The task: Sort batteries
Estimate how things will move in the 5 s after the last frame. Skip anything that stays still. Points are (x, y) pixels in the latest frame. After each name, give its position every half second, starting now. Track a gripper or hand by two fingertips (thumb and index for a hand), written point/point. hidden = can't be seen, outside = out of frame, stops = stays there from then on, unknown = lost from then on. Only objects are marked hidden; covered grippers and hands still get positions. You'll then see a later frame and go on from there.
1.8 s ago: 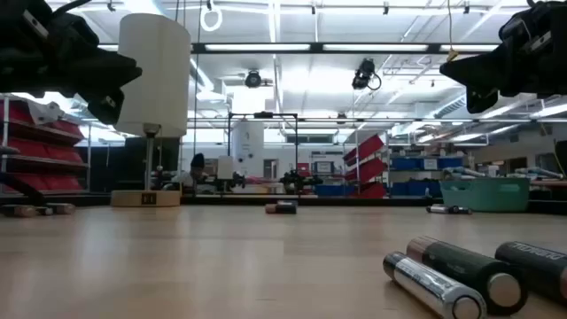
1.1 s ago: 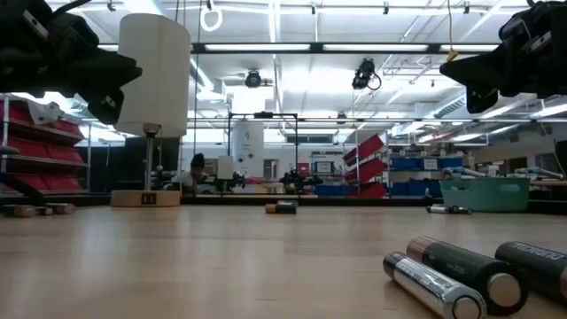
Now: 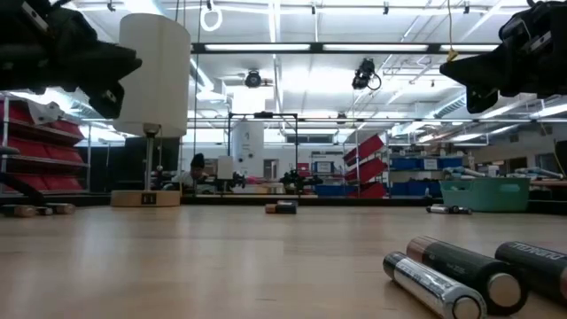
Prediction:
hand on the left: outside outside outside outside outside outside outside (53, 40)/(81, 90) (60, 47)/(92, 102) (67, 56)/(103, 119) (71, 73)/(106, 144)
robot's left gripper: (141, 62)/(135, 54) (142, 25)/(137, 14) (154, 52)/(153, 43) (204, 64)/(206, 51) (254, 82)/(262, 76) (286, 138)/(290, 139) (293, 164)/(295, 166) (286, 186)/(287, 191) (278, 193)/(278, 198) (283, 194)/(281, 198) (285, 196)/(283, 201)
robot's right gripper: (441, 71)/(441, 71) (441, 71)/(441, 71) (446, 27)/(446, 27) (431, 48)/(431, 48) (419, 7)/(419, 7) (381, 42)/(381, 42) (373, 63)/(373, 63) (371, 81)/(371, 81) (369, 87)/(369, 87) stops

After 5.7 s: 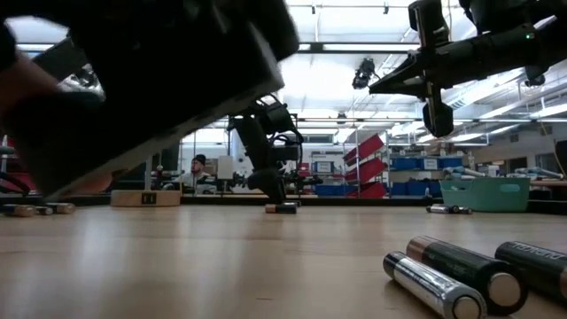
dark blue battery: (291, 204) (295, 195) (299, 187) (303, 176) (310, 155) (318, 166) (326, 184) (334, 203) hidden (285, 205) (297, 205)
robot's left gripper: (286, 202)/(284, 206) (285, 207)/(285, 208) (290, 195)/(290, 196) (298, 184)/(299, 184) (305, 151)/(306, 151) (325, 148)/(325, 147) (362, 124)/(363, 123) (353, 132)/(353, 132) (291, 152)/(292, 152) (272, 203)/(272, 203) (271, 197)/(271, 196)
robot's right gripper: (369, 90)/(369, 90) (369, 90)/(369, 90) (365, 69)/(365, 69) (365, 73)/(365, 73) (368, 86)/(368, 86) (379, 125)/(384, 134) (367, 120)/(379, 142) (364, 114)/(376, 137) (335, 155)/(350, 167) (297, 166)/(311, 176) (311, 173)/(324, 178)

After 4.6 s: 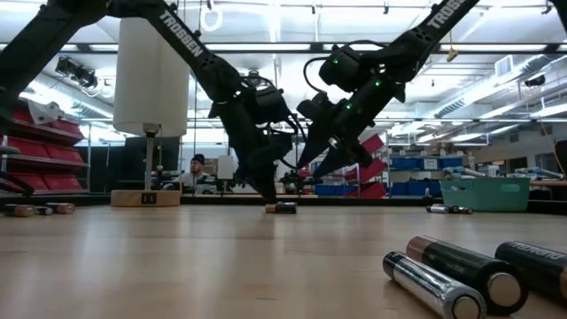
dark blue battery: (285, 205) (300, 205) (320, 206) (338, 206) (353, 203) (403, 192) (453, 181) (483, 175) hidden hidden hidden
silver battery: (433, 284) (433, 284) (433, 284) (436, 285) (447, 285) (451, 285) (456, 285) stops
robot's left gripper: (276, 204)/(276, 204) (268, 191)/(268, 191) (282, 133)/(283, 133) (291, 90)/(291, 89) (296, 50)/(296, 50) (297, 29)/(297, 29) (296, 30)/(296, 29) (295, 30)/(296, 30) (294, 33)/(294, 32) (292, 40)/(292, 39) (292, 40)/(292, 39)
robot's right gripper: (300, 165)/(314, 175) (308, 177)/(322, 182) (312, 194)/(327, 199) (334, 210)/(343, 212) (353, 205)/(355, 205) (408, 162)/(410, 162) (470, 159)/(474, 158) (483, 177)/(492, 175) (445, 166)/(455, 166) (429, 182)/(436, 182) (439, 200)/(446, 199)

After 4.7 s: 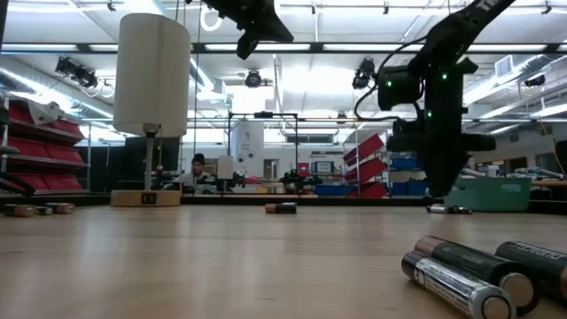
silver battery: (439, 209) (439, 209) (434, 210) (415, 211) (388, 211) (371, 211) (361, 211) (350, 212) (358, 212) (371, 211) (384, 211)
silver and black battery: (446, 208) (446, 208) (446, 206) (448, 183) (463, 167) hidden hidden hidden hidden hidden hidden
robot's left gripper: (292, 40)/(292, 39) (292, 40)/(292, 39) (292, 40)/(292, 39) (292, 41)/(292, 41) (292, 42)/(292, 41) (291, 42)/(292, 41) (291, 43)/(291, 43) (290, 44)/(290, 44) (289, 45)/(290, 45) (287, 48)/(288, 47) (271, 63)/(272, 62)
robot's right gripper: (438, 195)/(444, 195) (440, 206)/(446, 205) (444, 214)/(448, 214) (430, 181)/(433, 181) (464, 163)/(468, 163) (462, 165)/(476, 163) (342, 147)/(349, 156) (327, 182)/(331, 186) (348, 189)/(352, 191) (290, 170)/(292, 171) (280, 193)/(282, 191)

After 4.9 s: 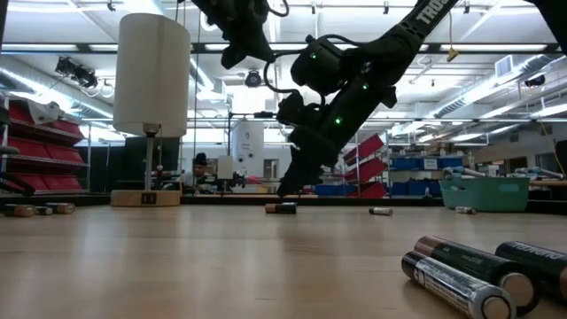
black and copper battery: (281, 209) (285, 209) (288, 209) (300, 200) (325, 179) (350, 158) (378, 145) (414, 149) (430, 151) (446, 153) (461, 155)
silver battery: (381, 211) (396, 211) (411, 210) (425, 210) (439, 209) (450, 209) stops
robot's right gripper: (280, 194)/(283, 192) (282, 194)/(284, 192) (290, 209)/(291, 206) (298, 215)/(298, 214) (311, 173)/(312, 173) (350, 156)/(351, 156) (377, 143)/(379, 143) (420, 153)/(422, 152) (437, 152)/(440, 152) (455, 155)/(458, 155) (465, 156)/(468, 156)

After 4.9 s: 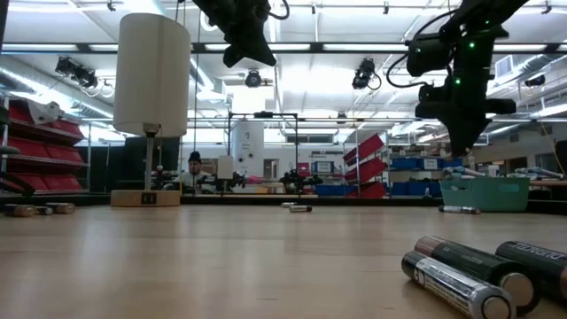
black and copper battery: (459, 154) (471, 157) (484, 160) (488, 161) (490, 162) (489, 162) hidden hidden hidden hidden hidden
robot's left gripper: (274, 64)/(274, 64) (273, 65)/(274, 65) (273, 66)/(273, 66) (272, 67)/(272, 67) (268, 70)/(269, 69) (267, 72)/(268, 71) (267, 72)/(267, 72) (272, 64)/(272, 63) (273, 87)/(273, 86) (278, 79)/(278, 78) outside
robot's right gripper: (460, 156)/(463, 155) (479, 157)/(482, 156) (487, 158)/(490, 157) (488, 158)/(491, 158) (496, 158)/(499, 158) (486, 159)/(493, 158) (480, 160)/(493, 157) (396, 137)/(406, 143) (396, 124)/(406, 134) (434, 153)/(448, 164) (524, 130)/(527, 152)

